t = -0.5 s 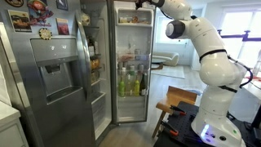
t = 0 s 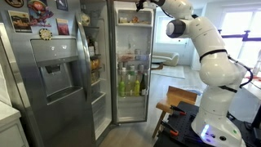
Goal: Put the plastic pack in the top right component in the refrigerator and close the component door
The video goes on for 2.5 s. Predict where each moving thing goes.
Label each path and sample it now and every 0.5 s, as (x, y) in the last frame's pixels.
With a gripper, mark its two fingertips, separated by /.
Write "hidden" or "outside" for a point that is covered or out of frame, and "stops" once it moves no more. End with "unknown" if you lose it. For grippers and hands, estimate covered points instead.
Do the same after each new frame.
clear compartment door: (134, 12) (135, 16) stops
gripper: (137, 11)/(137, 11) (138, 14)/(138, 14) (139, 17)/(139, 17) (140, 16)/(139, 16) (141, 16)/(140, 16) (146, 18)/(145, 17)

